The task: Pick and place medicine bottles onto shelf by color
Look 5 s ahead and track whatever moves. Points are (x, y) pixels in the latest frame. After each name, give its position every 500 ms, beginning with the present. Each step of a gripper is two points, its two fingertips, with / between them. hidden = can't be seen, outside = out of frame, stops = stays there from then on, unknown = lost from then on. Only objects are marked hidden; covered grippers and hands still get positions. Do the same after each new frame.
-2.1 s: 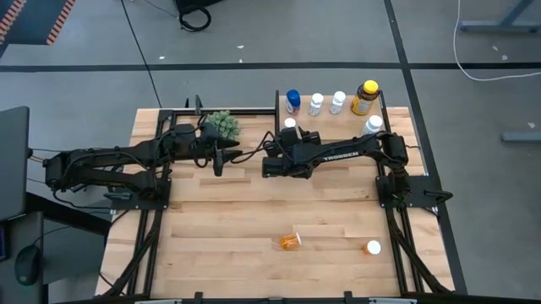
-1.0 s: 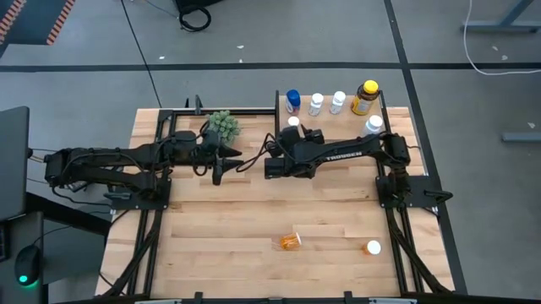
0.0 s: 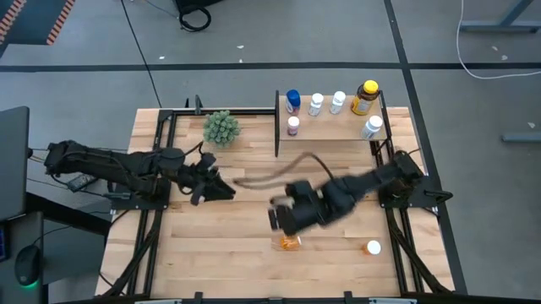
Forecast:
robot's left gripper: (236, 192)/(234, 197) (247, 201)/(243, 210) (258, 223)/(255, 233) (269, 223)/(271, 232) (271, 228)/(273, 236) (272, 213)/(274, 221) (277, 204)/(280, 211) (278, 200)/(282, 206) stops
robot's right gripper: (278, 216)/(295, 213) (303, 265)/(321, 264) (337, 273)/(354, 262) (358, 281)/(365, 262) (370, 248)/(373, 229) (376, 252)/(375, 230) (382, 251)/(380, 229) (375, 255)/(376, 234) (372, 257)/(373, 236) (372, 256)/(373, 235) (373, 256)/(377, 236)

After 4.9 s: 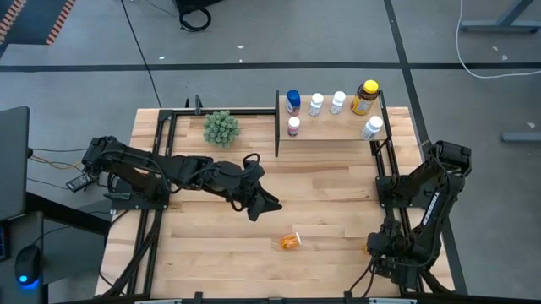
small orange pill bottle with white cap: (371, 247) (371, 247) (371, 247) hidden hidden hidden hidden hidden hidden hidden (343, 125)
robot's left gripper: (278, 201)/(281, 207) (278, 201)/(281, 207) (278, 201)/(281, 206) (278, 201)/(281, 207) (278, 201)/(281, 207) (281, 198)/(283, 203) (268, 166)/(267, 173) (253, 162)/(251, 171) (252, 161)/(252, 169) stops
robot's right gripper: (373, 256)/(377, 236) (372, 256)/(377, 236) (371, 258)/(375, 239) (370, 258)/(374, 242) (365, 257)/(369, 244) (352, 244)/(358, 233) (341, 198)/(351, 189) (340, 168)/(349, 159) (340, 133)/(350, 126) (336, 124)/(347, 118) (334, 126)/(344, 119)

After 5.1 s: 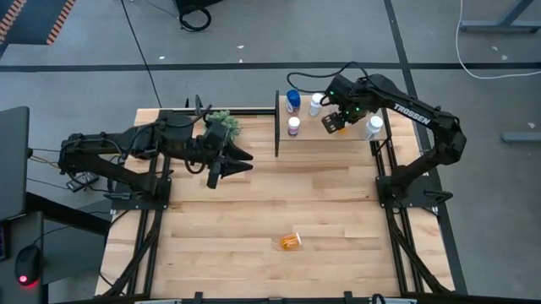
robot's left gripper: (253, 158)/(253, 167) (253, 159)/(253, 167) (253, 159)/(253, 167) (253, 159)/(253, 167) (253, 159)/(253, 167) (253, 160)/(253, 168) (253, 160)/(253, 169) (253, 160)/(253, 169) (253, 163)/(252, 172) (252, 169)/(251, 178) (252, 169)/(250, 178)
robot's right gripper: (336, 124)/(346, 119) (335, 123)/(346, 119) (337, 124)/(346, 119) (336, 124)/(346, 119) (337, 130)/(346, 124) (335, 128)/(345, 123) (337, 127)/(350, 120) (340, 120)/(354, 114) (342, 119)/(359, 118) (328, 157)/(342, 147) (331, 191)/(343, 182)

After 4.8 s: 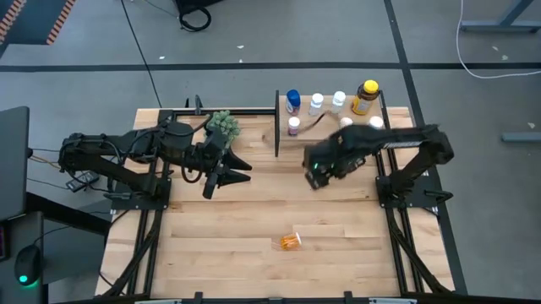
robot's left gripper: (252, 169)/(251, 178) (251, 170)/(250, 179) (251, 170)/(250, 179) (251, 170)/(250, 179) (251, 170)/(250, 179) (251, 171)/(250, 179) (251, 171)/(250, 179) (251, 173)/(250, 181) (264, 188)/(264, 199) (281, 216)/(283, 232) (286, 228)/(289, 244)
robot's right gripper: (321, 180)/(337, 172) (355, 181)/(366, 176) (362, 152)/(374, 152) (366, 139)/(379, 140) (368, 133)/(381, 133) (368, 128)/(380, 129) (367, 129)/(379, 129) (363, 127)/(375, 128) (350, 167)/(360, 163) (351, 203)/(362, 193) (357, 232)/(366, 217)

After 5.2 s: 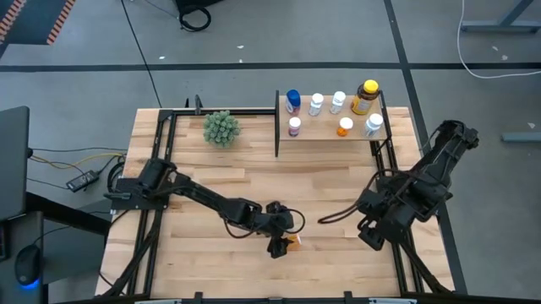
larger orange pill bottle with white cap: (290, 241) (290, 240) (289, 239) (293, 236) (299, 232) (305, 227) (306, 220) (307, 216) (308, 215) (310, 215) (311, 204)
robot's left gripper: (290, 225)/(293, 241) (291, 231)/(293, 248) (289, 232)/(292, 245) (292, 234)/(295, 243) (308, 225)/(309, 235) (304, 224)/(304, 235) (307, 214)/(307, 224) (308, 212)/(308, 222) (308, 212)/(308, 222) (307, 209)/(307, 221) (290, 189)/(291, 202)
robot's right gripper: (359, 237)/(367, 220) (362, 240)/(370, 223) (361, 239)/(369, 223) (357, 239)/(365, 224) (334, 246)/(334, 227) (313, 225)/(312, 205) (313, 230)/(310, 209) (313, 227)/(311, 207) (311, 221)/(311, 207) (311, 221)/(311, 207) (312, 209)/(315, 196)

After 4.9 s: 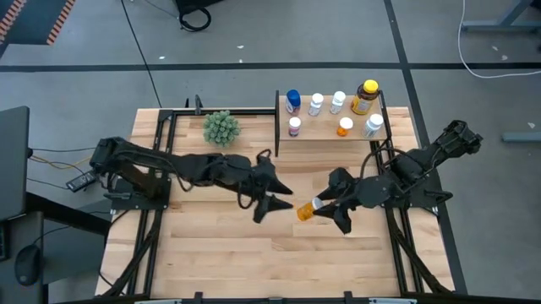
larger orange pill bottle with white cap: (310, 209) (314, 177) hidden hidden hidden hidden hidden hidden (320, 127) (320, 127) hidden
robot's left gripper: (294, 194)/(294, 206) (270, 167)/(271, 178) (262, 165)/(262, 176) (252, 159)/(252, 170) (248, 155)/(248, 167) (247, 155)/(247, 167) (247, 155)/(247, 167) (246, 156)/(246, 167) (246, 156)/(246, 167) (243, 151)/(244, 161) (238, 155)/(239, 163)
robot's right gripper: (312, 213)/(314, 200) (315, 180)/(319, 169) (314, 148)/(321, 138) (316, 129)/(324, 120) (315, 128)/(323, 119) (314, 125)/(323, 117) (314, 126)/(322, 118) (314, 130)/(323, 121) (313, 131)/(324, 122) (313, 120)/(324, 111) (306, 141)/(315, 129)

